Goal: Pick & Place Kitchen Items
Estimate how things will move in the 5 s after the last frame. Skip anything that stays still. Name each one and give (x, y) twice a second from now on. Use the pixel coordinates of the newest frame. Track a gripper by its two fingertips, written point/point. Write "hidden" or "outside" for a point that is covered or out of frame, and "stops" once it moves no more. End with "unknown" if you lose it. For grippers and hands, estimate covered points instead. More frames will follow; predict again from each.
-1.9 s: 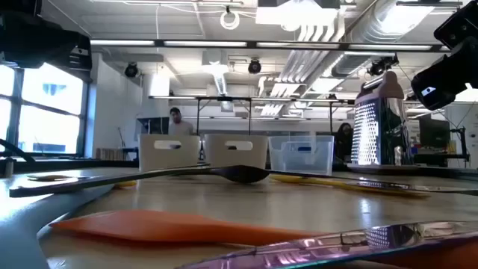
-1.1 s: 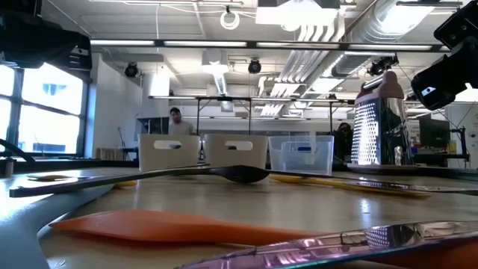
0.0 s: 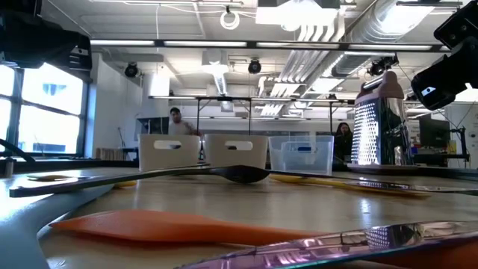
robot's left gripper: (75, 19)/(75, 19) (76, 18)/(76, 18) outside (113, 11)/(110, 7) (120, 15)/outside (138, 4)/outside (184, 15)/outside (190, 55)/(213, 34) (184, 103)/(215, 93) (169, 114)/(198, 109) (170, 135)/(198, 133)
robot's right gripper: (416, 79)/(416, 79) (414, 79)/(414, 79) (410, 50)/(410, 50) (395, 14)/(395, 14) outside/(389, 1) outside outside/(373, 2) outside/(373, 3) outside/(377, 2) outside/(380, 6) outside/(380, 6)

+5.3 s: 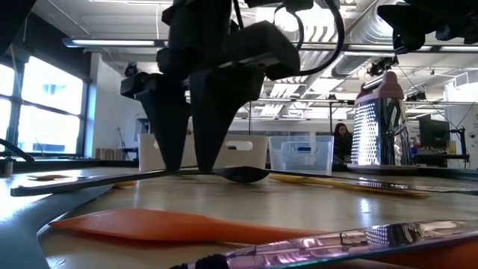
iridescent table knife: (131, 178) (131, 178) (131, 178) (131, 178) (131, 178) (131, 178) (131, 178) (136, 173) (159, 139) (212, 84) (285, 50)
robot's left gripper: (172, 147)/(201, 146) (176, 149)/(205, 148) (178, 149)/(207, 149) (179, 150)/(206, 149) (166, 169)/(193, 173) (164, 176)/(190, 181) (169, 179)/(179, 180) (171, 178)/(177, 179) (199, 135)/(206, 135) (265, 67)/(271, 65) (314, 22)/(319, 21)
robot's right gripper: outside/(380, 6) outside/(380, 6) outside/(380, 7) outside/(380, 7) outside/(380, 7) outside/(380, 7) outside/(380, 7) outside/(380, 14) outside/(380, 11) outside/(387, 8) outside

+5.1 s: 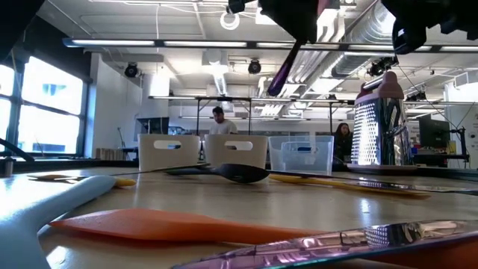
iridescent table knife: (300, 43) (299, 40) (299, 36) (298, 35) (298, 35) (300, 37) (302, 40) (300, 59) (297, 90) (294, 111) (291, 125)
robot's left gripper: (308, 26)/(313, 25) (317, 18)/(322, 18) (310, 19)/(313, 20) (314, 18)/(317, 19) (313, 18)/(318, 20) (302, 20)/(310, 26) (245, 15)/(251, 20) outside stops
robot's right gripper: outside outside outside outside/(326, 4) outside (327, 3)/(327, 3) (319, 11)/(319, 11) (303, 28)/(303, 28) (297, 70)/(297, 70) (290, 97)/(290, 97) (290, 102)/(290, 102)

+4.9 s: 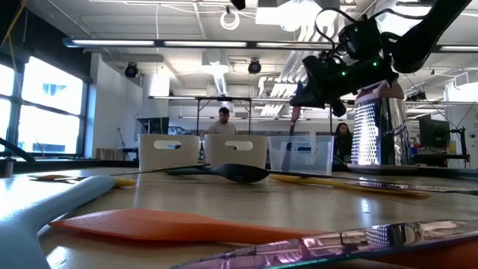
iridescent table knife: (292, 126) (290, 125) (287, 122) (288, 123) (289, 125) (291, 127) (294, 130) (300, 133) (301, 137) (297, 148) (294, 157)
robot's right gripper: (290, 102)/(290, 102) (288, 101)/(288, 101) (286, 96)/(286, 96) (285, 97)/(285, 97) (286, 101)/(286, 101) (287, 104)/(287, 104) (286, 104)/(291, 112) (293, 116)/(301, 121) (299, 122)/(307, 124) (305, 128)/(314, 126) (304, 125)/(312, 123)

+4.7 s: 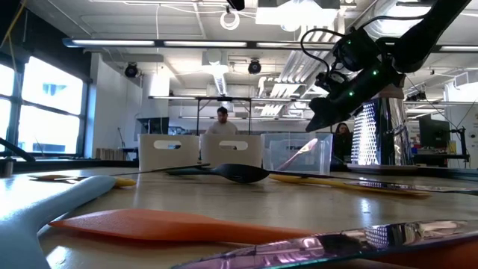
robot's left gripper: outside outside outside outside outside outside outside (120, 24)/(67, 2) (98, 104)/(36, 102) (81, 151)/(3, 158) (91, 171)/(23, 179)
robot's right gripper: (306, 129)/(314, 126) (295, 114)/(303, 114) (294, 41)/(292, 53) outside outside outside outside outside outside outside outside

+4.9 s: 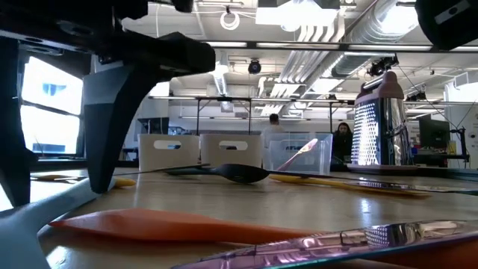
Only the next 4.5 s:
light blue serving spoon: (34, 220) (76, 223) (119, 226) (152, 228) (149, 229) (129, 231) (49, 236) (16, 232) (26, 218) (48, 86)
orange silicone spatula: (254, 235) (268, 229) (282, 222) (292, 217) (289, 217) (285, 217) stops
iridescent table knife: (336, 246) (345, 232) (354, 218) (361, 206) (359, 206) (355, 206) stops
robot's left gripper: (101, 155)/(35, 163) (70, 209)/outside (4, 245)/outside outside outside outside outside outside outside outside

